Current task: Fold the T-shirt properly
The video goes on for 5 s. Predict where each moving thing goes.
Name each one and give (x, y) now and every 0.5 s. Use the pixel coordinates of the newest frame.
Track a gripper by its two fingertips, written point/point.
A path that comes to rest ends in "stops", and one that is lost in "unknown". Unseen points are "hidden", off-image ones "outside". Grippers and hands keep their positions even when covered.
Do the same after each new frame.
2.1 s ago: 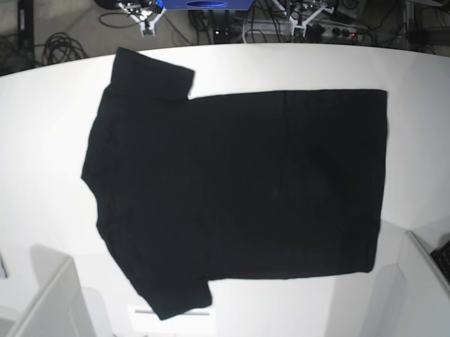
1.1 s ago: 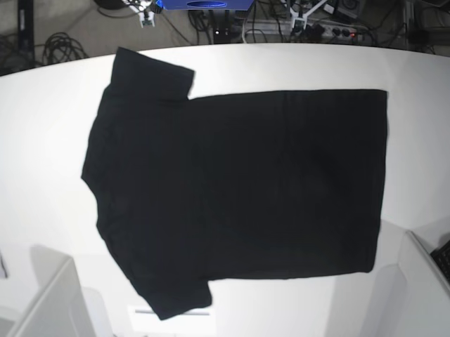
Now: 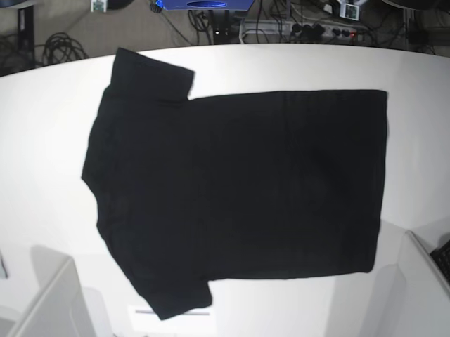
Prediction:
black T-shirt: (228, 182) (228, 182) (228, 182) (228, 182) (228, 182) (228, 182) (228, 182) (228, 182) (229, 166) (232, 166) (236, 172)
robot's left gripper: (334, 14)/(334, 14) (369, 44)/(369, 44) (382, 74)/(382, 74) (411, 84)/(385, 87) (401, 82)/(380, 88) (397, 88)/(379, 97) (390, 97)/(377, 104) (375, 103)/(374, 103) (387, 86)/(387, 86) (386, 89)/(385, 89) (373, 110)/(372, 110)
robot's right gripper: outside (72, 38)/(72, 38) (97, 95)/(81, 89) (103, 103)/(86, 91) (125, 92)/(111, 85) (121, 83)/(120, 83) (122, 83)/(121, 83) (117, 82)/(117, 82) (113, 69)/(113, 69) (110, 90)/(110, 90) (109, 139)/(109, 138)

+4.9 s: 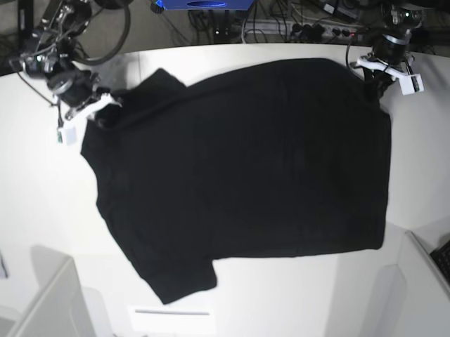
black T-shirt: (235, 170) (238, 179) (241, 186) (241, 193) (242, 196) stops
robot's left gripper: (370, 102)/(369, 102) (378, 119)/(377, 119) (385, 130)/(384, 130) (392, 136)/(391, 136) (393, 142)/(392, 143) (404, 143)/(404, 144) (405, 150)/(405, 151) (414, 149)/(398, 169) (433, 109)/(417, 130) (414, 106)/(401, 125) (412, 122)/(401, 143)
robot's right gripper: (109, 130)/(109, 129) (125, 153)/(124, 153) (135, 175)/(135, 175) (136, 191)/(136, 191) (136, 204)/(135, 204) (133, 202)/(132, 202) (137, 193)/(136, 192) (143, 196)/(128, 192) (100, 166)/(86, 153) (105, 146)/(95, 132) (102, 142)/(96, 126)

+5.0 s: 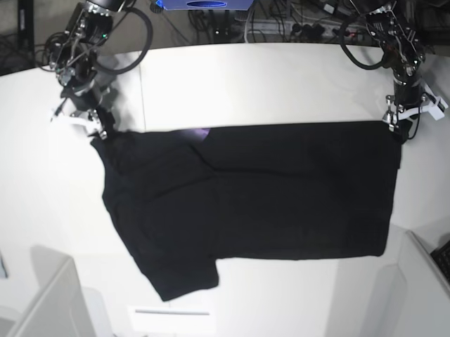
black T-shirt: (243, 198) (243, 198) (242, 192) (239, 176) (237, 159) (238, 148) (241, 139) stops
robot's left gripper: (412, 122)/(401, 143) (415, 126)/(404, 146) (401, 135)/(400, 138) (396, 126)/(395, 127) (393, 96)/(392, 96) (393, 85)/(392, 86) (404, 81)/(403, 82) (404, 81)/(403, 82) (427, 77)/(409, 91) (440, 111)/(432, 117) (426, 117)/(426, 117)
robot's right gripper: (102, 142)/(96, 126) (102, 155)/(95, 139) (107, 148)/(105, 146) (98, 139)/(97, 138) (89, 114)/(88, 112) (97, 91)/(96, 90) (97, 88)/(96, 86) (98, 82)/(97, 80) (84, 80)/(77, 69) (100, 131)/(88, 124) (136, 207)/(121, 202)

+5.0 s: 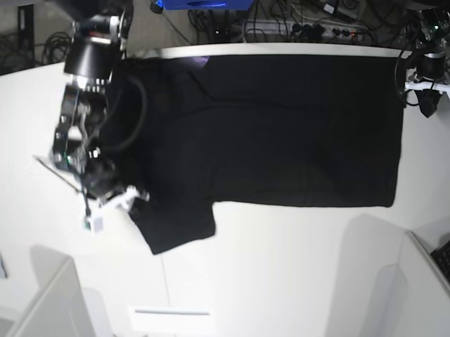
robot's left gripper: (426, 117)/(426, 117) (445, 105)/(445, 105) (447, 102)/(446, 102) (448, 103)/(440, 111) outside/(436, 165) (429, 192)/(407, 208) (401, 203)/(375, 215) (399, 197)/(373, 207) (383, 203)/(381, 204) (377, 197)/(376, 197) (388, 199)/(387, 200)
robot's right gripper: (137, 211)/(122, 205) (131, 240)/(115, 229) (144, 234)/(126, 226) (144, 229)/(131, 224) (140, 224)/(139, 224) (141, 225)/(141, 225) (141, 225)/(141, 224) (142, 224)/(141, 224) (141, 224)/(141, 224) (144, 223)/(144, 223) (145, 237)/(145, 237)

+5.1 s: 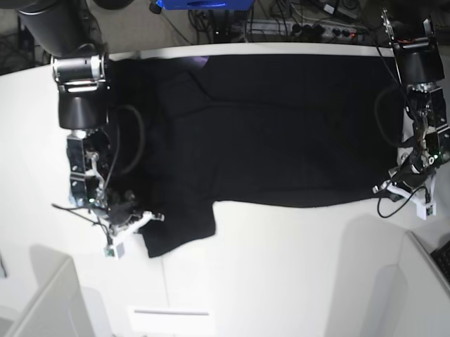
black T-shirt: (242, 136) (241, 131) (240, 122) (241, 114) (241, 108) (243, 103) (246, 99) stops
robot's left gripper: (390, 200)/(389, 200) (389, 181)/(388, 181) (397, 164)/(396, 164) (408, 155)/(407, 155) (404, 141)/(403, 141) (407, 143)/(406, 142) (414, 128)/(413, 128) (412, 106)/(411, 106) (403, 97)/(402, 97) (415, 99)/(391, 93) (407, 89)/(407, 89)
robot's right gripper: (142, 235)/(142, 235) (124, 221)/(123, 221) (125, 202)/(124, 201) (112, 189)/(111, 188) (108, 167)/(107, 167) (100, 155)/(99, 155) (106, 129)/(105, 129) (103, 117)/(103, 117) (104, 106)/(104, 106) (106, 104)/(97, 99) (128, 116)/(128, 116)

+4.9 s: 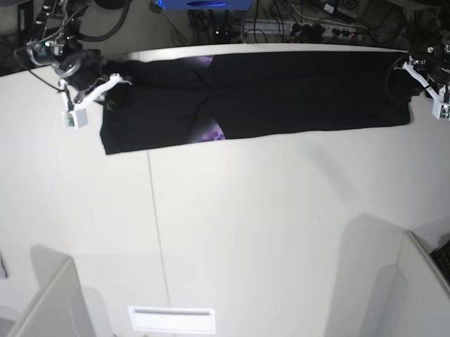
black T-shirt: (246, 96) (246, 97) (245, 116) (243, 141) (243, 141) (243, 142) (243, 143) (243, 143) (245, 141) (249, 137) (252, 136)
robot's left gripper: (417, 94)/(409, 93) (395, 81)/(395, 81) (386, 104)/(386, 104) (377, 140)/(377, 140) (411, 145)/(411, 145) (439, 112)/(403, 113) (420, 116)/(388, 122) (403, 129)/(371, 133) (386, 132)/(384, 133) (403, 123)/(400, 123) (377, 133)/(374, 132)
robot's right gripper: (119, 114)/(119, 114) (129, 114)/(129, 114) (124, 125)/(124, 125) (122, 156)/(122, 156) (115, 179)/(115, 179) (119, 169)/(119, 169) (141, 161)/(141, 161) (145, 157)/(145, 157) (145, 147)/(145, 147) stops

